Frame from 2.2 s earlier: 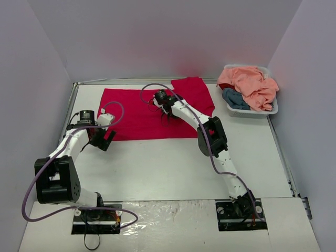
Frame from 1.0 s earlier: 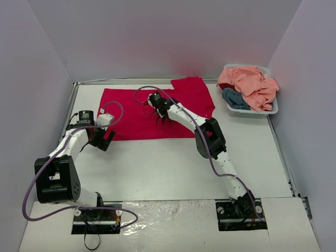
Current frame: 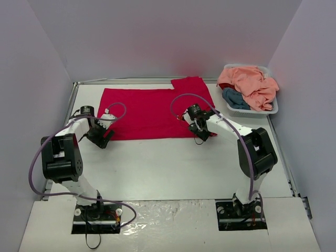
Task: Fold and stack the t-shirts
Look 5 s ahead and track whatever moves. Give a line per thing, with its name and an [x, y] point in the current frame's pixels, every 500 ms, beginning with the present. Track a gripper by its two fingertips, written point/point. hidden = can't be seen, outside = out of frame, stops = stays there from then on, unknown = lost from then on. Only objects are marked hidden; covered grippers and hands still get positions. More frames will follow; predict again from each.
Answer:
red t-shirt: [159, 112] [159, 112] [159, 112] [159, 112] [159, 112] [159, 112] [159, 112] [159, 112] [159, 114] [160, 118] [164, 126]
robot's left gripper: [95, 140]/[105, 147] [94, 140]/[103, 147] [96, 140]/[101, 144] [98, 142]/[98, 142] [98, 142]/[98, 142] [98, 142]/[98, 142] [98, 142]/[98, 142] [98, 142]/[98, 142] [98, 142]/[98, 142] [98, 151]/[98, 151] [96, 155]/[96, 155]
robot's right gripper: [207, 137]/[211, 132] [208, 140]/[212, 136] [212, 142]/[216, 138] [213, 142]/[217, 138] [212, 140]/[217, 136] [215, 139]/[220, 135] [215, 137]/[219, 134] [216, 136]/[217, 135] [217, 136]/[217, 136] [220, 142]/[220, 142] [226, 147]/[226, 147]

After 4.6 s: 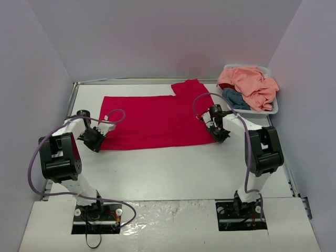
red t-shirt: [160, 119] [164, 126] [165, 131] [166, 135] stops
robot's left gripper: [98, 151]/[98, 151] [96, 155]/[96, 155] [96, 158]/[96, 158] [95, 162]/[97, 166] [90, 152]/[98, 164] [91, 114]/[103, 123] [102, 111]/[111, 114] [103, 108]/[111, 110] [108, 108]/[116, 111] [109, 109]/[116, 111] [111, 109]/[116, 111]
robot's right gripper: [221, 142]/[221, 142] [227, 147]/[227, 147] [231, 151]/[231, 151] [229, 160]/[236, 154] [229, 149]/[237, 141] [213, 132]/[221, 125] [206, 138]/[213, 132] [205, 142]/[211, 137] [206, 143]/[211, 138] stops

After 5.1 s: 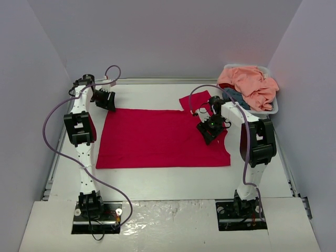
robot's right gripper: [207, 144]/[212, 140] [208, 144]/[212, 140] [208, 144]/[212, 141] [206, 111]/[212, 107] [205, 93]/[212, 90] [206, 85]/[218, 81] [202, 93]/[212, 90] [199, 90]/[212, 88] [198, 91]/[211, 91] [198, 90]/[210, 91] [201, 90]/[208, 91]

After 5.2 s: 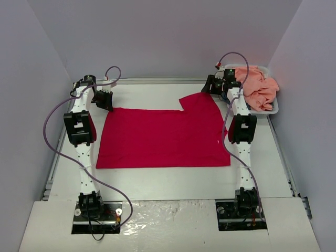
red t-shirt: [166, 135] [166, 135] [166, 135] [166, 135] [166, 135] [166, 135] [166, 135] [166, 135] [165, 137] [163, 141] [161, 146]
robot's left gripper: [114, 111]/[114, 111] [114, 111]/[114, 111] [114, 111]/[114, 111] [114, 111]/[114, 111] [114, 110]/[114, 110] [113, 107]/[113, 107] [113, 108]/[113, 108] [111, 110]/[111, 110] [110, 116]/[110, 116] [105, 119]/[105, 119] [100, 127]/[100, 127]
robot's right gripper: [202, 91]/[208, 91] [204, 91]/[207, 92] [205, 92]/[206, 92] [206, 92]/[206, 92] [208, 92]/[208, 92] [211, 86]/[211, 86] [213, 86]/[213, 86] [215, 90]/[215, 90] [216, 98]/[216, 98] [218, 103]/[218, 103] [222, 111]/[222, 111]

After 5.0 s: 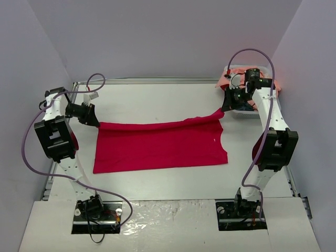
robot's left gripper: [100, 126]/[100, 126] [100, 131]/[100, 131] [98, 134]/[98, 134] [98, 137]/[98, 137] [99, 143]/[99, 143] [100, 146]/[100, 146] [99, 150]/[99, 150] [99, 151]/[99, 151] [97, 150]/[97, 150] [96, 152]/[96, 152] [94, 155]/[94, 156]
robot's right gripper: [221, 110]/[221, 110] [222, 117]/[222, 117] [223, 123]/[223, 123] [224, 128]/[224, 128] [223, 135]/[223, 135] [222, 141]/[222, 141] [222, 146]/[222, 146] [220, 148]/[221, 148] [221, 148]/[223, 147] [221, 148]/[225, 146] [221, 148]/[226, 146]

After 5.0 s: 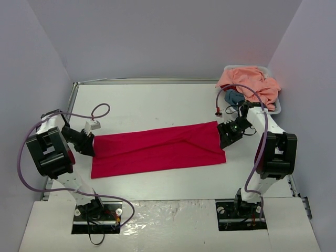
robot's left gripper: [94, 156]/[95, 156] [91, 151]/[93, 152] [84, 133]/[93, 136] [86, 139]/[99, 144] [85, 140]/[99, 145] stops
robot's right gripper: [221, 148]/[226, 146] [221, 145]/[226, 142] [219, 130]/[224, 126] [202, 132]/[206, 128] [199, 135]/[202, 132] [196, 135]/[198, 133] [196, 136]/[196, 136] [196, 139]/[196, 139] [195, 140]/[196, 140] [194, 144]/[194, 144] [192, 147]/[192, 147]

